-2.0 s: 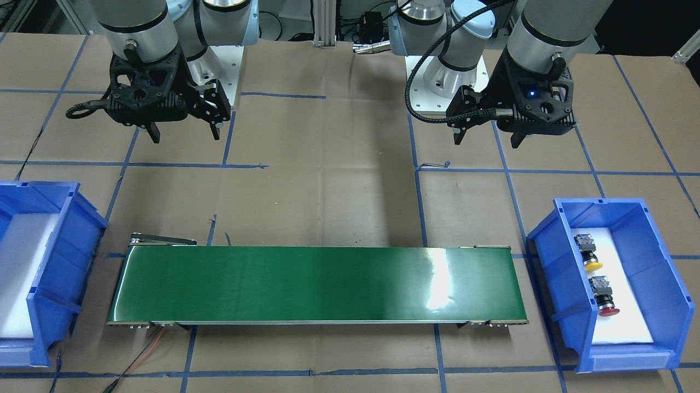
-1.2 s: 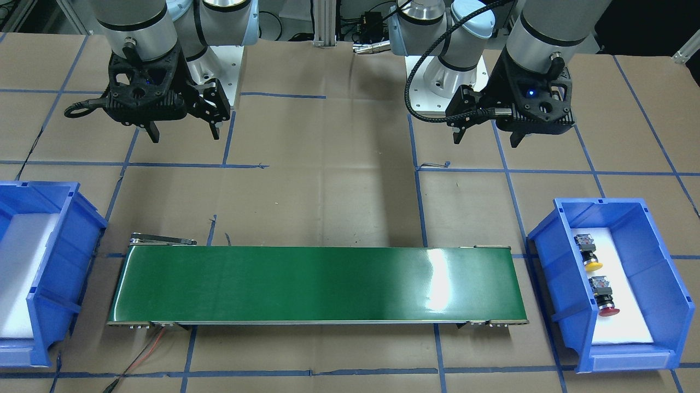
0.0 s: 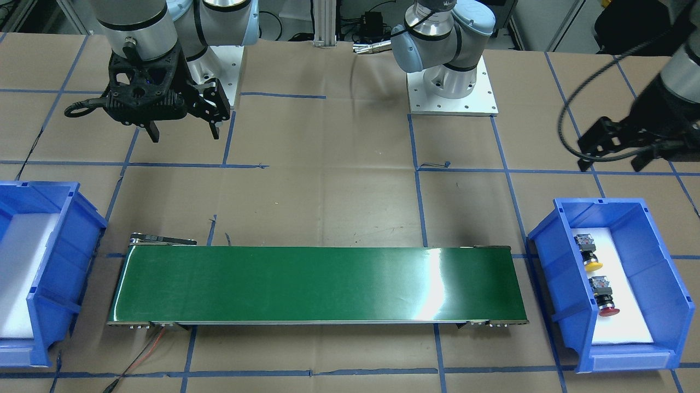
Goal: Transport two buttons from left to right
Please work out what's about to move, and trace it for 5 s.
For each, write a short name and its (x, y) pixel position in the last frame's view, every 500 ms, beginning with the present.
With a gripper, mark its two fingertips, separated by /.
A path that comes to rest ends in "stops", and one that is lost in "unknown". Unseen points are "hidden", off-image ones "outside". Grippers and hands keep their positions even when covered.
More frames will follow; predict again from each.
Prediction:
yellow push button: (587, 252) (587, 252) (587, 252) (587, 252) (588, 252) (588, 252) (600, 250) (616, 246) (631, 243) (557, 256) (505, 273)
robot's left gripper: (630, 168)/(581, 168) (664, 184)/(620, 183) (643, 215)/(602, 215) (620, 230)/(582, 230) (602, 241)/(566, 241) (590, 245)/(569, 245) (604, 246)/(587, 246) (635, 231)/(616, 231) (637, 229)/(618, 229) (557, 244)/(538, 244) (488, 265)/(470, 266)

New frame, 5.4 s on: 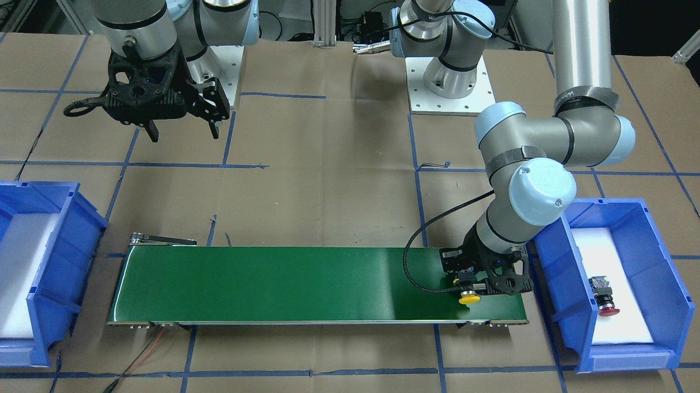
yellow push button: (466, 285) (455, 275) (443, 274) (432, 274) (421, 274) (410, 274) (399, 274) (388, 274) (377, 274) (365, 274) (354, 274)
robot's left gripper: (469, 271)/(451, 272) (458, 263)/(440, 265) (480, 264)/(440, 268) (506, 248)/(459, 252) (560, 250)/(513, 252) (637, 247)/(591, 248) (653, 256)/(612, 257) (641, 278)/(601, 279) (626, 294)/(588, 294) (612, 299)/(582, 298) (611, 298)/(594, 298)

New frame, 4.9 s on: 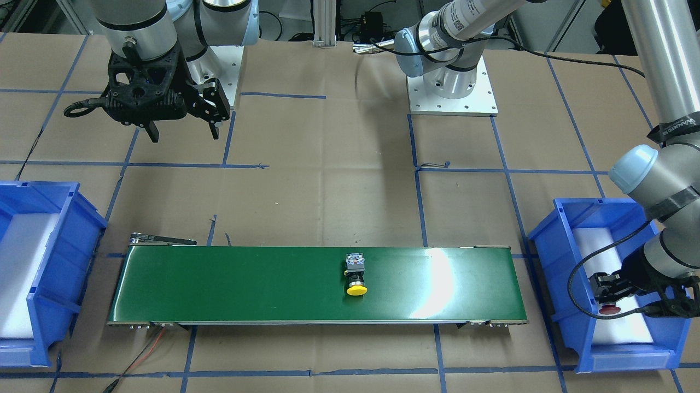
yellow push button: (355, 274) (345, 274) (334, 274) (323, 274) (312, 274) (302, 274) (291, 274) (280, 274) (268, 274) (258, 274) (247, 274)
red push button: (604, 295) (599, 279) (595, 262) (585, 248) (523, 248) (504, 262) (489, 277) (479, 283) (471, 284) (459, 284) (448, 284)
robot's left gripper: (609, 298)/(592, 298) (637, 284)/(618, 284) (648, 255)/(629, 255) (587, 250)/(566, 250) (525, 248)/(505, 248) (503, 255)/(484, 256) (492, 278)/(474, 279) (490, 285)/(471, 285) (508, 283)/(467, 285) (522, 257)/(476, 259) (525, 195)/(476, 196)
robot's right gripper: (215, 137)/(160, 139) (215, 137)/(161, 140) (215, 137)/(161, 140) (216, 141)/(162, 144) (215, 139)/(161, 141) (215, 137)/(162, 140) (216, 136)/(162, 138) (216, 136)/(162, 138) (216, 134)/(162, 137) (219, 141)/(165, 144) (222, 185)/(169, 188)

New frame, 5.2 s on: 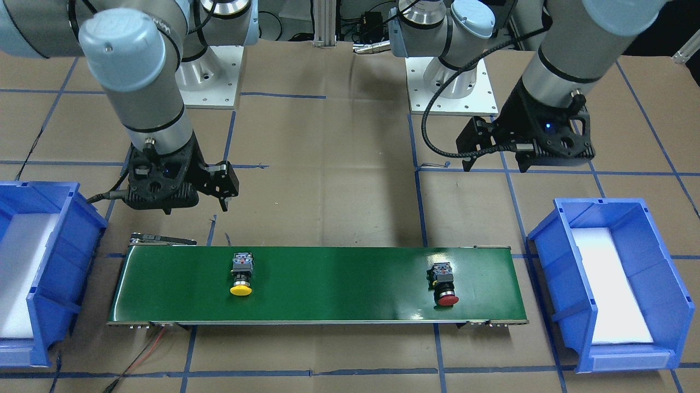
yellow push button: (242, 274) (230, 274) (218, 275) (206, 276) (132, 269) (75, 263) hidden hidden (38, 245) stops
red push button: (443, 284) (432, 284) (421, 284) (410, 284) (399, 284) (388, 284) (377, 284) (366, 284) (355, 284) (343, 284) (331, 284)
robot's left gripper: (517, 169)/(466, 168) (510, 148)/(459, 146) stops
robot's right gripper: (224, 209)/(173, 212) (240, 253)/(193, 256) (242, 268)/(198, 270) (223, 272)/(199, 272) (170, 270)/(147, 271) (38, 245)/(10, 245) outside (22, 239)/outside (48, 241)/(27, 242) (51, 243)/(30, 244) (51, 241)/(23, 243)

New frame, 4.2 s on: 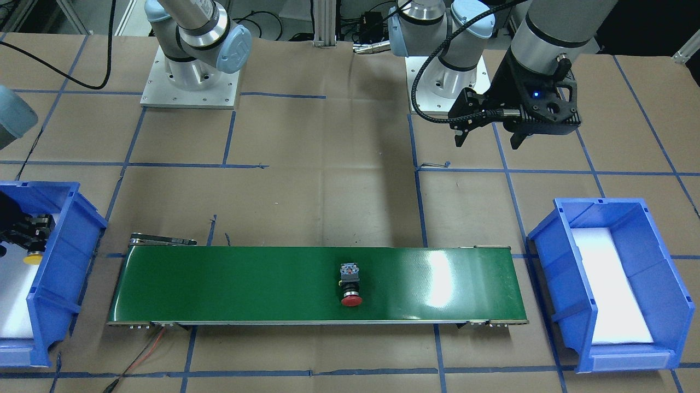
red push button: (350, 284) (338, 284) (325, 284) (313, 284) (302, 284) (289, 284) (276, 284) (264, 284) (252, 284) (240, 284) (227, 285)
robot's right gripper: (51, 243)/(30, 244) (51, 242)/(29, 244) (50, 239)/(11, 241) (21, 223)/outside (34, 226)/outside (130, 232)/(70, 237) (193, 242)/(140, 248) (223, 255)/(173, 263) (232, 261)/(184, 269) (238, 260)/(193, 265) (241, 273)/(198, 278)

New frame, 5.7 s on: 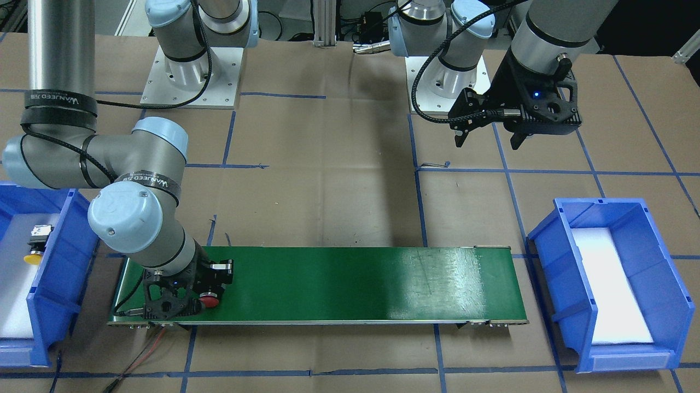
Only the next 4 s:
red push button: (210, 286) hidden hidden hidden hidden (11, 289) (18, 285) stops
robot's right gripper: (223, 283)/(196, 286) (166, 272)/(143, 272) (51, 266)/(26, 266) (6, 281)/outside (15, 290)/outside (27, 288)/(5, 289) (29, 282)/(6, 283) (29, 281)/outside (1, 279)/outside

